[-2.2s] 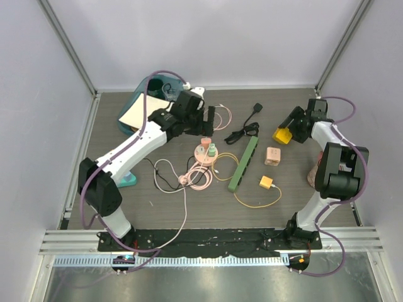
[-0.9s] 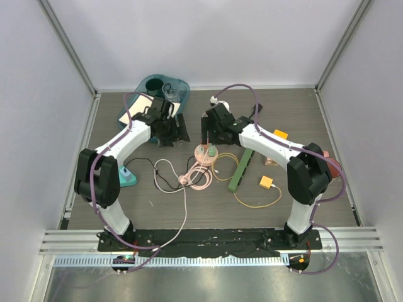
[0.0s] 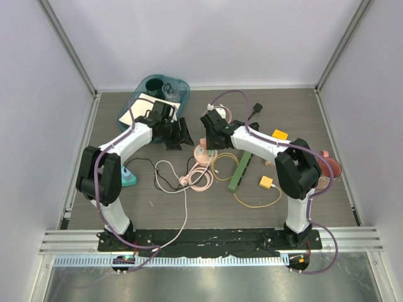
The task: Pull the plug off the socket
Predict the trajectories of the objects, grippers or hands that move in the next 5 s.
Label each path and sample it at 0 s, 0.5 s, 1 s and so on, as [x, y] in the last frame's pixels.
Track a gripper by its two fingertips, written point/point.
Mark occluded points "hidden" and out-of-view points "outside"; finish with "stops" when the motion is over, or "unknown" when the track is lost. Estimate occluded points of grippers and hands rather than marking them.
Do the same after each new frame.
robot's left gripper: [182, 148]/[193, 144] [188, 153]/[196, 149] [193, 151]/[197, 150] stops

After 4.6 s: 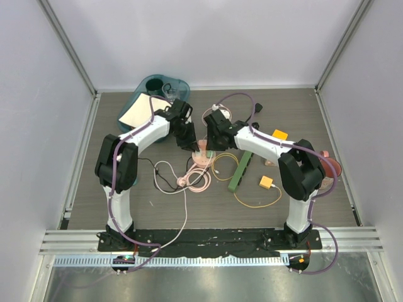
robot's left gripper: [196, 152]/[198, 151] [195, 152]/[197, 151] [196, 152]/[199, 151] [195, 151]/[197, 151] [196, 152]/[198, 151] [195, 152]/[197, 151] [190, 154]/[199, 153] [191, 150]/[198, 148] [192, 150]/[198, 149] [195, 156]/[200, 155] [192, 160]/[196, 160]

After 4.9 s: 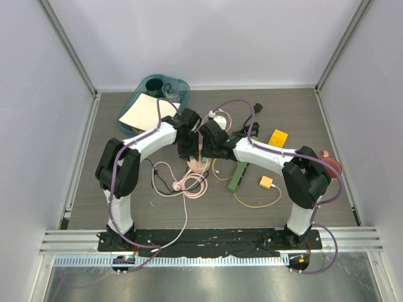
green plug: [207, 157] [211, 150] [215, 143] [220, 136] [220, 145] [220, 148] [220, 148] [220, 149] [221, 150] hidden hidden
robot's left gripper: [191, 160]/[198, 159] [192, 160]/[197, 160] [191, 158]/[196, 158] [192, 157]/[197, 157] [191, 156]/[198, 157] [186, 151]/[199, 152] [178, 162]/[189, 160] [181, 161]/[192, 159] [182, 156]/[192, 155] [185, 151]/[195, 151] [190, 153]/[200, 155]
robot's right gripper: [203, 153]/[208, 153] [202, 153]/[207, 153] [201, 150]/[207, 149] [216, 131]/[221, 132] [213, 137]/[226, 138] [204, 136]/[215, 132] [192, 146]/[201, 140] [196, 147]/[202, 141] [197, 149]/[202, 144] [201, 151]/[206, 147] [202, 151]/[206, 148]

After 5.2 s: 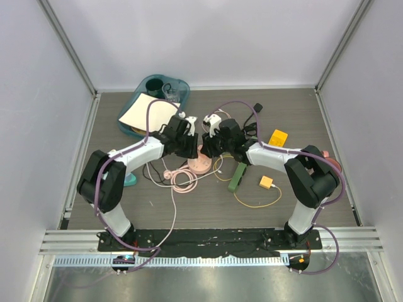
round pink socket: [200, 163] [200, 162] [202, 161] [202, 160] [203, 159] [203, 159] [203, 159] [203, 159] [203, 159] [204, 159] [207, 157]
pink plug: [202, 150] [203, 150] [205, 148] [206, 147] [206, 147] [206, 147] [206, 147] [206, 147] [206, 147] [208, 146] [211, 140]
robot's left gripper: [192, 155]/[197, 156] [194, 156]/[197, 157] [196, 154]/[199, 155] [196, 153]/[200, 153] [197, 153]/[200, 154] [197, 153]/[200, 154] [197, 153]/[200, 154] [197, 153]/[201, 154] [198, 153]/[201, 154] [199, 153]/[202, 154] [201, 151]/[205, 152]
robot's right gripper: [202, 151]/[206, 148] [201, 151]/[206, 148] [204, 148]/[209, 146] [202, 140]/[207, 137] [202, 145]/[209, 140] [201, 152]/[209, 145] [202, 149]/[207, 145] [203, 149]/[208, 144] [205, 149]/[209, 145] [206, 148]/[211, 145] [209, 146]/[214, 143]

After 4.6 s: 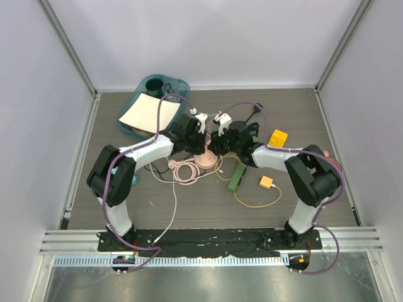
pink plug: [210, 145] [211, 137] [211, 129] [212, 130] [213, 135] [215, 136] [214, 136] [212, 135] [211, 135] [209, 136] [206, 138]
robot's right gripper: [208, 146]/[213, 143] [209, 147]/[213, 144] [207, 134]/[212, 131] [213, 129]/[218, 127] [214, 133]/[229, 132] [218, 129]/[232, 128] [213, 144]/[214, 144] [207, 152]/[207, 152] [206, 152]/[206, 152] [204, 152]/[204, 152] [203, 151]/[203, 151]

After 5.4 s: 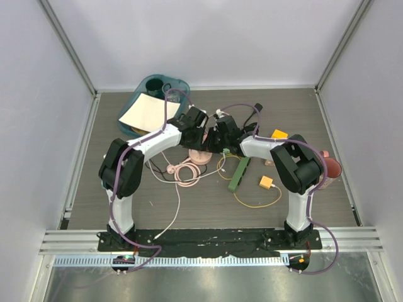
small white plug: hidden hidden [192, 150] hidden [180, 142] [169, 146] [169, 150] stops
robot's left gripper: [195, 148]/[200, 149] [192, 148]/[198, 149] [192, 148]/[198, 148] [195, 144]/[201, 145] [178, 137]/[188, 136] [154, 133]/[174, 131] [107, 163]/[125, 155] [116, 172]/[133, 164] [123, 172]/[129, 170] [126, 177]/[129, 176] [127, 175]/[133, 172]
robot's right gripper: [202, 151]/[202, 151] [200, 151]/[200, 151] [200, 150]/[200, 150] [202, 149]/[202, 149] [210, 147]/[212, 147] [202, 141]/[214, 142] [191, 151]/[208, 150] [191, 152]/[208, 151] [190, 151]/[208, 150] [187, 154]/[204, 153] [165, 160]/[179, 161]

